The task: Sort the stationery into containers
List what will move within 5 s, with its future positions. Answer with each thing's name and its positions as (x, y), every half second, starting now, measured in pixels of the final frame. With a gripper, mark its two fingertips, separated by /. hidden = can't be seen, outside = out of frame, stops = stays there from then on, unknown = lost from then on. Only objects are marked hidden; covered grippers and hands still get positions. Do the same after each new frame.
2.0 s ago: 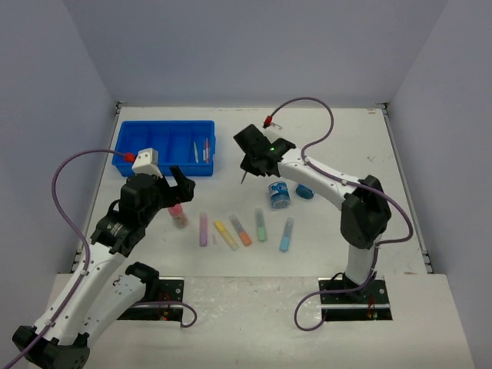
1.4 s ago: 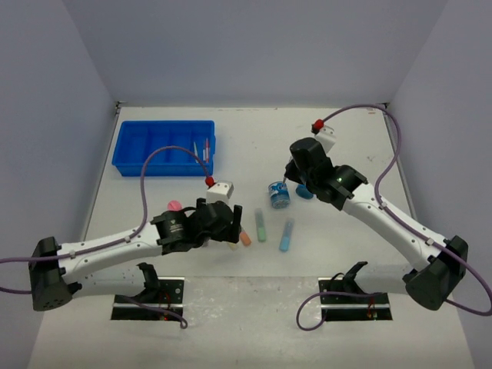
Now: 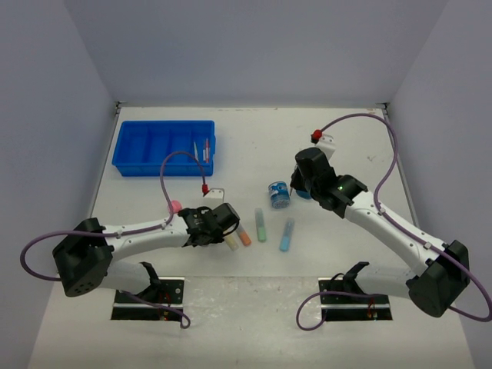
thin purple pen: (295, 175) (295, 176) (294, 175) (293, 175) (291, 175) (278, 180) (266, 183) (260, 182) (258, 174) (261, 180) (263, 186)
small clear pink pen cap: hidden hidden hidden hidden hidden (235, 186) (241, 188) (252, 198) (260, 224) (260, 232) (261, 239)
robot's left gripper: (209, 233)/(216, 233) (211, 228)/(218, 229) (208, 231)/(215, 233) (211, 237)/(215, 237) (214, 237)/(215, 238) (226, 213)/(227, 213) (234, 175)/(234, 176) (255, 198)/(256, 200) (263, 221)/(263, 223) (262, 230)/(262, 231) (261, 245)/(261, 245)
robot's right gripper: (295, 175)/(296, 175) (296, 177)/(296, 177) (295, 178)/(295, 179) (293, 178)/(294, 178) (291, 178)/(292, 179) (278, 183)/(279, 183) (270, 192)/(270, 192) (257, 182)/(257, 182) (260, 173)/(260, 174) (260, 182)/(260, 183) (259, 188)/(259, 188)

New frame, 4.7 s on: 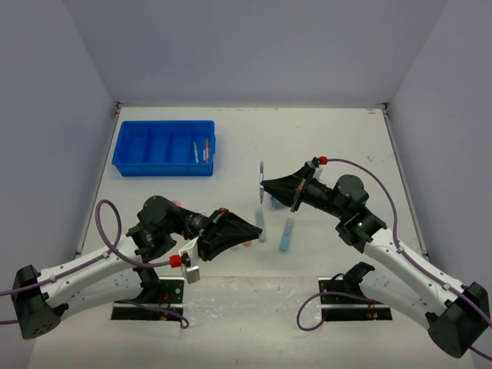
thin purple pen: (261, 181) (263, 188) (264, 193) (268, 195) (270, 196) (268, 199) (267, 201) (269, 199) stops
small clear pink pen cap: (261, 234) (261, 242) (264, 244) (266, 243) (266, 243) (267, 242) (266, 241) (265, 242) (265, 242) (267, 240) (267, 238)
robot's left gripper: (261, 233)/(261, 234) (260, 247)/(260, 248) (264, 243)/(264, 244) (265, 242)/(265, 243) (267, 242)/(266, 243) (267, 242)/(267, 243) (267, 239)/(267, 240) (266, 240)/(265, 241) (264, 242)/(264, 242) (267, 239)/(267, 240) (267, 238)/(267, 239)
robot's right gripper: (261, 184)/(261, 184) (261, 189)/(261, 190) (264, 196)/(264, 196) (268, 200)/(268, 200) (271, 197)/(271, 198) (268, 202)/(268, 202) (266, 205)/(266, 205) (268, 202)/(268, 202) stops

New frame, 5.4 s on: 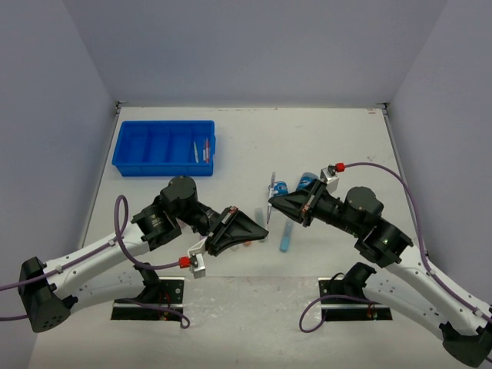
small clear pink pen cap: (267, 236) (267, 236) (266, 236) (266, 236) (265, 235) (265, 233) (266, 233) (267, 231) (269, 226) (269, 222) (269, 220)
robot's left gripper: (266, 236)/(266, 236) (265, 238)/(265, 238) (266, 236)/(265, 237) (266, 236)/(266, 236) (265, 235)/(264, 235) (264, 234)/(264, 234) (265, 233)/(265, 234) (267, 231)/(266, 232) (269, 226)/(268, 226) (268, 223)/(268, 223) (270, 220)/(270, 221)

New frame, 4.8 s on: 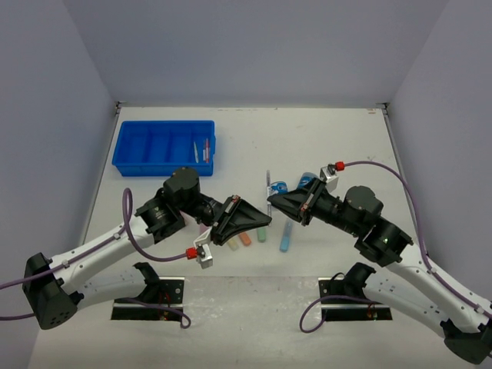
thin purple pen: (269, 196) (267, 198) (268, 199) (269, 204) (271, 208) (270, 211) (270, 210) (271, 209) (272, 208) (274, 197) (270, 181)
small clear pink pen cap: (270, 221) (269, 220) (269, 220) (270, 224) (273, 227) (271, 229) (272, 228) (273, 228) (274, 228) hidden (265, 194)
robot's left gripper: (270, 221)/(269, 222) (269, 219)/(268, 221) (271, 203)/(267, 224) (269, 183)/(268, 211) (270, 182)/(270, 210) (272, 189)/(271, 205) (274, 198)/(274, 201) (275, 200)/(274, 202) (276, 200)/(276, 202) (275, 191)/(275, 193) (272, 189)/(273, 191)
robot's right gripper: (269, 199)/(269, 200) (267, 201)/(267, 201) (268, 201)/(268, 202) (270, 207)/(270, 207) (271, 210)/(271, 210) (269, 213)/(269, 214) (270, 211)/(270, 211) (271, 209)/(271, 212) (275, 199)/(274, 218) (303, 184)/(308, 196) (289, 182)/(304, 171)

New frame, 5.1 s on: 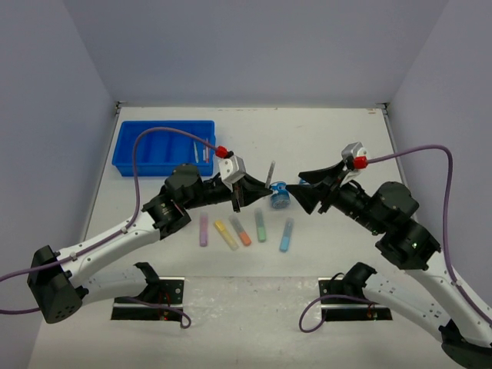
thin purple pen: (269, 178) (268, 175) (270, 177) (272, 178) (272, 178) (270, 179) (264, 182) (256, 183) (253, 186) (259, 189) (267, 190)
small clear pink pen cap: (265, 194) (265, 195) (268, 199) (269, 200) (269, 200) (267, 200) (259, 201) (250, 201) (244, 202) (247, 203) (257, 207)
robot's left gripper: (271, 187)/(272, 190) (271, 187)/(272, 189) (274, 191)/(275, 193) (275, 193)/(275, 195) (275, 192)/(276, 194) (273, 191)/(273, 193) (266, 191)/(267, 193) (257, 182)/(258, 184) (259, 182)/(260, 184) (265, 184)/(266, 186) (268, 183)/(271, 199)
robot's right gripper: (287, 184)/(299, 173) (278, 169)/(290, 157) (272, 162)/(281, 153) (271, 160)/(278, 155) (271, 161)/(273, 159) (270, 162)/(271, 160) (264, 164)/(266, 163) (257, 168)/(258, 167) (258, 173)/(259, 172) (267, 173)/(268, 172) (272, 175)/(274, 174)

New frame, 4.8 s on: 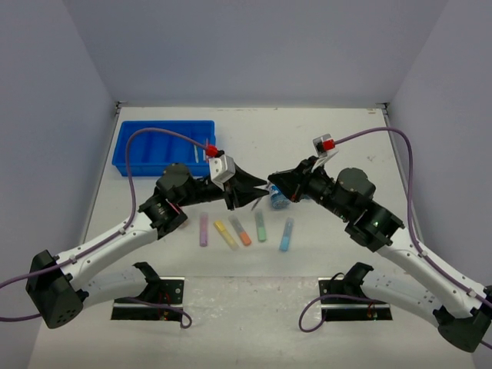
thin purple pen: (265, 190) (271, 191) (274, 189) (271, 189) (268, 188) (262, 191) (259, 192) (259, 187) (259, 183) hidden (201, 135)
small clear pink pen cap: (254, 206) (261, 208) (264, 206) (262, 206) (260, 207) (256, 210) (254, 211) (256, 206) (257, 202) hidden (201, 144)
robot's left gripper: (267, 183)/(269, 191) (265, 177)/(272, 208) (254, 173)/(266, 198) (268, 185)/(274, 207) (275, 195)/(275, 196) (271, 193)/(271, 194) (265, 200)/(265, 201) (267, 193)/(268, 194) (268, 194)/(269, 195) (234, 118)/(235, 118) (200, 130)/(201, 130)
robot's right gripper: (270, 175)/(272, 174) (275, 176)/(276, 175) (280, 174)/(281, 173) (275, 175)/(276, 174) (271, 173)/(273, 172) (260, 171)/(262, 170) (256, 183)/(257, 182) (257, 183)/(271, 173) (267, 166)/(280, 156) (302, 150)/(331, 145) (297, 157)/(326, 153)

